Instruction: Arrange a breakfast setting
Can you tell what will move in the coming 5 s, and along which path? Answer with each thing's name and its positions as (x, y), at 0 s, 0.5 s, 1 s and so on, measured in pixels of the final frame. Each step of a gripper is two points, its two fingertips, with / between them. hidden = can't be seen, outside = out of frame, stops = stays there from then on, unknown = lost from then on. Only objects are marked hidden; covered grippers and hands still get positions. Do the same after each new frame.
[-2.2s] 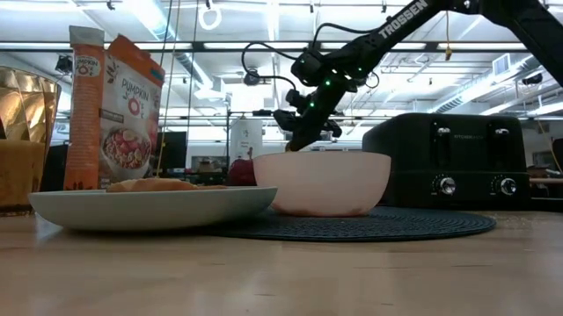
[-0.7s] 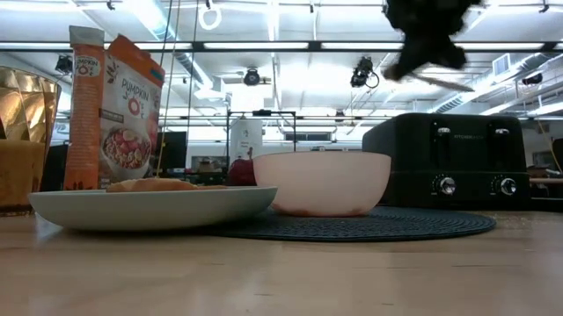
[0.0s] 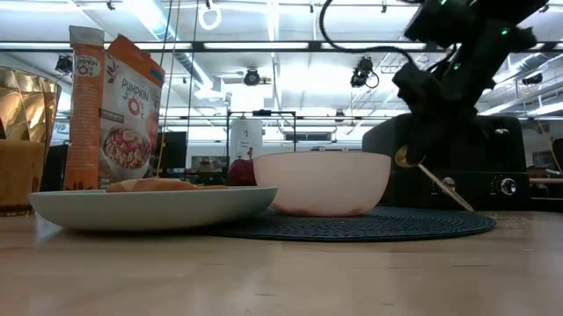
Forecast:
wooden spoon: (431, 177) (453, 204) (462, 183) (462, 200) (461, 210) (457, 212) stops
amber drinking glass: (19, 142) (19, 142) (19, 142) (19, 142) (19, 142) (19, 142) (19, 142) (19, 142) (19, 144) (30, 130) (121, 72)
round dark blue placemat: (333, 222) (354, 225) (361, 226) stops
pink bowl: (322, 183) (334, 183) stops
white plate: (153, 208) (165, 209) (170, 210) stops
slice of bread: (162, 189) (172, 189) (179, 189) stops
left gripper: outside outside outside outside outside outside outside (13, 34)/(22, 35) (5, 99)/(15, 94) (5, 94)/(17, 90) (78, 41)/(88, 36)
right gripper: (408, 162)/(416, 162) (409, 190)/(417, 192) (425, 178)/(433, 179) (429, 196)/(436, 197) (429, 204)/(441, 204) (424, 193)/(442, 193) (407, 159)/(427, 159) (369, 93)/(378, 101) (364, 91)/(372, 99) (337, 51)/(345, 55) outside

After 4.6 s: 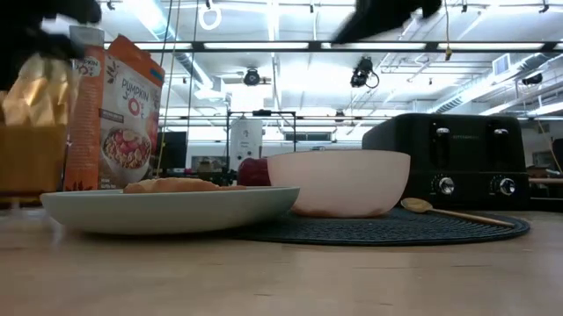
amber drinking glass: (33, 126) (137, 63) (150, 48) (161, 39) (174, 36) (184, 33) (192, 29) (199, 29) (196, 18) (194, 7) (216, 10)
left gripper: (5, 90)/(18, 86) (91, 33)/(102, 28) (102, 21)/(112, 15) outside outside outside outside outside outside outside outside
right gripper: (331, 41)/(339, 44) outside (177, 25)/(189, 54) (174, 22)/(187, 52) (169, 19)/(184, 49) (165, 18)/(181, 48) (162, 18)/(177, 49) (162, 26)/(175, 54) (163, 13)/(174, 29) (164, 0)/(172, 4) (183, 0)/(194, 7)

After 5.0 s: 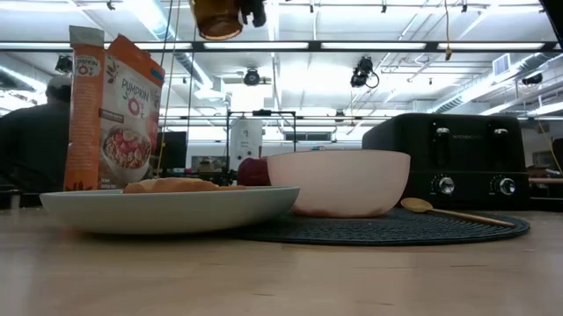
amber drinking glass: (216, 10) (218, 26) (214, 31) (216, 33) (275, 38) (343, 50) (385, 90) (388, 72) (382, 39) (372, 16) (356, 9)
left gripper: outside outside outside outside outside outside outside outside outside (278, 3)/(273, 15) (302, 10)/(294, 40)
right gripper: (183, 0)/(194, 7) (180, 18)/(194, 46) (176, 15)/(191, 51) (178, 22)/(193, 51) (242, 42)/(256, 61) (314, 70)/(327, 78) (356, 115)/(368, 118) (362, 83)/(367, 93) (360, 31)/(355, 51) (351, 0)/(341, 19) (330, 0)/(321, 3)

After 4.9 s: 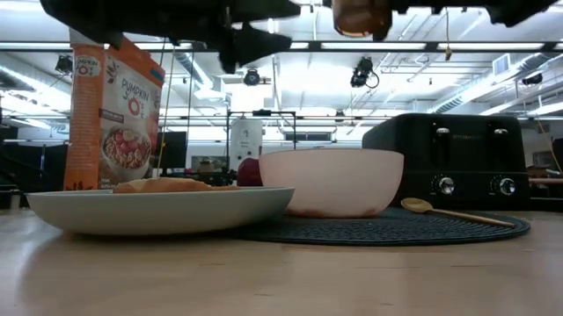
amber drinking glass: (359, 10) (337, 8) (327, 7) (332, 12) (330, 12) (326, 9) (326, 10) (324, 15) (327, 21) stops
left gripper: (300, 11)/(292, 41) (318, 4)/(308, 34) (329, 0)/(318, 30) (336, 0)/(323, 36) (336, 0)/(324, 36) (347, 0)/(337, 30) (352, 1)/(342, 31) (358, 3)/(346, 39) (354, 31)/(342, 59) (353, 36)/(341, 60) (353, 37)/(340, 59)
right gripper: (333, 0)/(324, 4) (311, 0)/(306, 1) (300, 0)/(299, 0) (303, 0)/(299, 7) (300, 0)/(294, 7) (296, 0)/(292, 2) (295, 0)/(292, 3) (295, 0)/(292, 7) (335, 0)/(339, 1) outside outside

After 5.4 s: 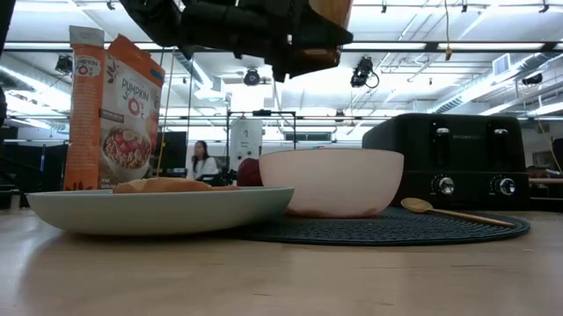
amber drinking glass: (325, 22) (322, 31) (329, 39) (343, 57) (361, 99) (360, 128) (363, 142) (367, 155) stops
left gripper: (353, 38)/(340, 58) (347, 58)/(334, 77) (344, 70)/(332, 88) (319, 75)/(310, 94) (233, 63)/(230, 79) (181, 52)/(177, 49) (175, 39)/(171, 39) (170, 26)/(165, 29) (166, 20)/(162, 24) (158, 21)/(162, 20) (142, 9)/(146, 9)
right gripper: outside outside outside (349, 22)/(354, 18) (357, 76)/(362, 73) (351, 106)/(355, 103) (354, 121)/(358, 117) (357, 135)/(362, 132) (360, 124)/(365, 117) (338, 50)/(343, 46) (413, 18)/(419, 16)

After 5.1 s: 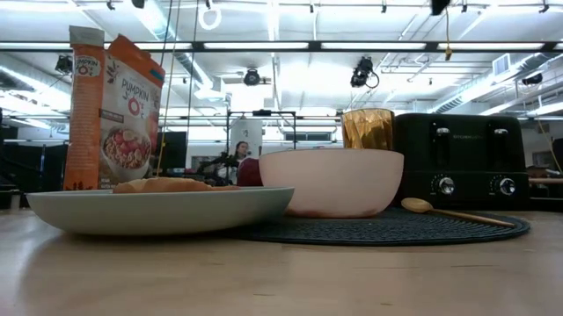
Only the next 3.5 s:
left gripper: (138, 6)/(142, 7) (152, 1)/(153, 4) (146, 22)/(144, 26) (134, 49)/(131, 54) (138, 58)/(134, 62) (145, 62)/(141, 66) stops
right gripper: (434, 14)/(439, 12) (449, 14)/(438, 28) (448, 38)/(435, 52) (443, 68)/(430, 80) (442, 74)/(429, 85) stops

